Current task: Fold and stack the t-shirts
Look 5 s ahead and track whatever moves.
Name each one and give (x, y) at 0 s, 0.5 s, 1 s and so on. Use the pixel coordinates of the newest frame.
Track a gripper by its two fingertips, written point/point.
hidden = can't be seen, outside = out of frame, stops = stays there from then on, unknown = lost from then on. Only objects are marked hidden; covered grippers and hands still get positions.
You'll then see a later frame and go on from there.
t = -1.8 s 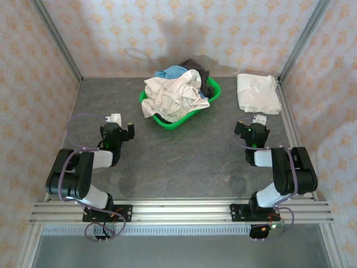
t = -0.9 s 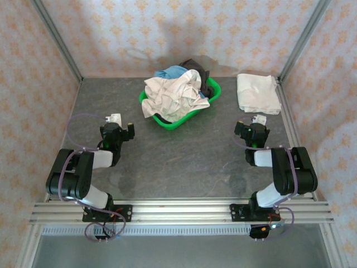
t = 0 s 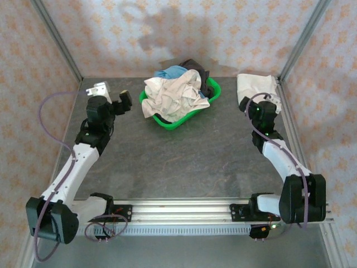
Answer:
green laundry basket with clothes: (180, 100) (180, 100) (162, 100) (131, 100) (100, 98) (99, 97) stops
cream t-shirt with robot arm print: (174, 96) (174, 96) (157, 96) (126, 95) (96, 96) (96, 96) (95, 96) (95, 96) (95, 95) (116, 84) (162, 90)
robot's left gripper: (104, 98)/(125, 93) (165, 113)/(180, 125) (172, 123)/(176, 127) (140, 119)/(142, 121) (121, 116)/(123, 117) (111, 112)/(119, 115) (85, 98)/(100, 94) (88, 100)/(93, 97) (89, 88)/(90, 88) (96, 61)/(96, 61) (160, 47)/(160, 47)
robot's right gripper: (248, 100)/(265, 109) (241, 116)/(258, 125) (241, 118)/(258, 127) (242, 119)/(259, 128) (242, 120)/(259, 130) (243, 123)/(261, 133) (243, 123)/(260, 133) (242, 122)/(259, 132) (241, 122)/(258, 132) (233, 119)/(249, 127) (226, 109)/(241, 116)

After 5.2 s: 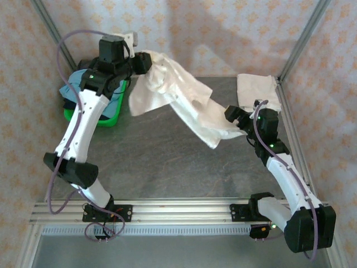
cream t-shirt with robot arm print: (183, 98) (180, 122) (180, 127) (180, 127) (180, 127) (180, 127) (180, 125) (177, 121) (176, 119) (176, 119) (181, 118)
robot's left gripper: (145, 59)/(149, 58) (129, 120)/(147, 114) (137, 119)/(148, 116) (145, 110)/(156, 109) (141, 115)/(142, 115) (143, 113)/(147, 113) (134, 103)/(134, 103) (121, 98)/(128, 96) (122, 129)/(137, 126) (137, 139)/(145, 137) (138, 123)/(138, 123)
robot's right gripper: (229, 108)/(243, 116) (218, 131)/(234, 138) (197, 145)/(210, 146) (207, 150)/(209, 150) (221, 138)/(222, 138) (202, 150)/(209, 150) (219, 137)/(219, 137) (237, 103)/(240, 104) (230, 126)/(241, 128) (229, 115)/(239, 117) (236, 120)/(236, 120)

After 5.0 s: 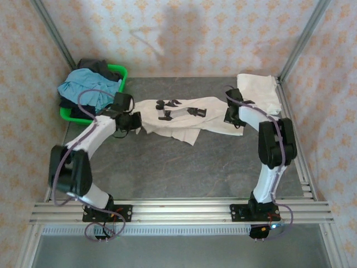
cream t-shirt with robot arm print: (181, 118) (184, 118) (183, 118) (182, 118) (173, 117) (171, 93) (177, 75) (177, 100) (179, 123) (180, 132) (180, 132)
robot's left gripper: (138, 124)/(138, 124) (132, 124)/(132, 124) (130, 125)/(130, 125) (129, 125)/(129, 125) (106, 105)/(106, 105) (119, 37)/(119, 37) (104, 38)/(104, 38) (127, 146)/(128, 146) (124, 134)/(134, 131) (140, 122)/(150, 120) (133, 126)/(142, 123)
robot's right gripper: (236, 120)/(236, 120) (232, 113)/(240, 115) (230, 115)/(235, 117) (236, 112)/(236, 112) (263, 97)/(263, 97) (243, 54)/(243, 54) (265, 38)/(265, 38) (249, 138)/(249, 139) (245, 123)/(254, 128) (237, 93)/(245, 95) (251, 102)/(259, 104)

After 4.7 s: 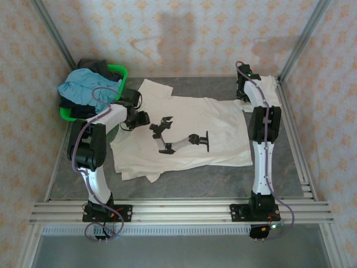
cream t-shirt with robot arm print: (180, 132) (180, 132) (180, 132) (180, 128) stops
robot's left gripper: (138, 125)/(146, 122) (131, 129)/(140, 127) (132, 122)/(141, 119) (144, 103)/(152, 101) (138, 102)/(147, 99) (133, 118)/(146, 117) (149, 160)/(160, 164) (155, 165)/(163, 169) (160, 168)/(160, 168) (159, 154)/(165, 157) (133, 160)/(147, 161)
robot's right gripper: (244, 98)/(252, 100) (251, 103)/(260, 106) (229, 117)/(237, 120) (229, 107)/(236, 110) (230, 108)/(239, 112) (238, 135)/(248, 140) (239, 137)/(243, 140) (244, 139)/(244, 139) (238, 151)/(244, 155) (234, 140)/(242, 144) (228, 145)/(236, 148)

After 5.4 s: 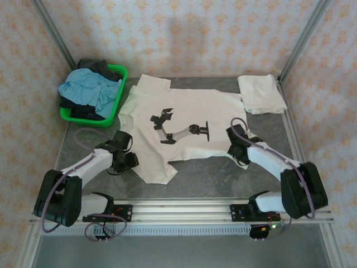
cream t-shirt with robot arm print: (180, 126) (180, 126) (180, 127) (180, 127) (180, 127) (180, 127) (180, 127) (181, 124) (181, 118) (182, 115) (182, 114)
robot's left gripper: (125, 167)/(134, 163) (135, 163)/(148, 162) (149, 175)/(154, 176) (133, 167)/(139, 167) (130, 178)/(140, 178) (131, 179)/(142, 178) (138, 173)/(138, 173) (128, 155)/(128, 155) (134, 128)/(134, 128) (140, 117)/(140, 117) (139, 114)/(144, 114)
robot's right gripper: (235, 151)/(245, 156) (232, 155)/(242, 161) (241, 153)/(250, 160) (234, 153)/(248, 162) (237, 164)/(252, 173) (237, 160)/(249, 169) (243, 161)/(247, 164) (250, 151)/(250, 151) (246, 132)/(246, 132) (244, 128)/(244, 128) (245, 124)/(247, 125)

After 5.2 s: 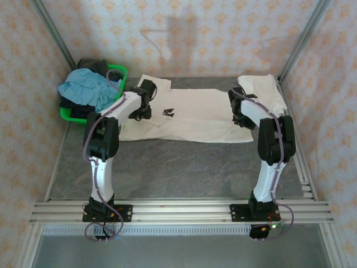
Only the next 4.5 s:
cream t-shirt with robot arm print: (182, 114) (182, 114) (182, 117) (182, 120) stops
robot's left gripper: (134, 116)/(143, 116) (124, 138)/(134, 137) (124, 142)/(124, 142) (116, 134)/(126, 131) (133, 123)/(141, 121) (136, 122)/(136, 122) (130, 112)/(130, 112) (113, 136)/(113, 136) (121, 135)/(121, 135) (129, 123)/(129, 123)
robot's right gripper: (244, 124)/(252, 126) (234, 135)/(242, 138) (242, 142)/(242, 142) (244, 136)/(253, 141) (240, 124)/(248, 128) (244, 125)/(247, 126) (249, 125)/(249, 125) (252, 138)/(252, 138) (251, 135)/(251, 135) (251, 131)/(251, 131)

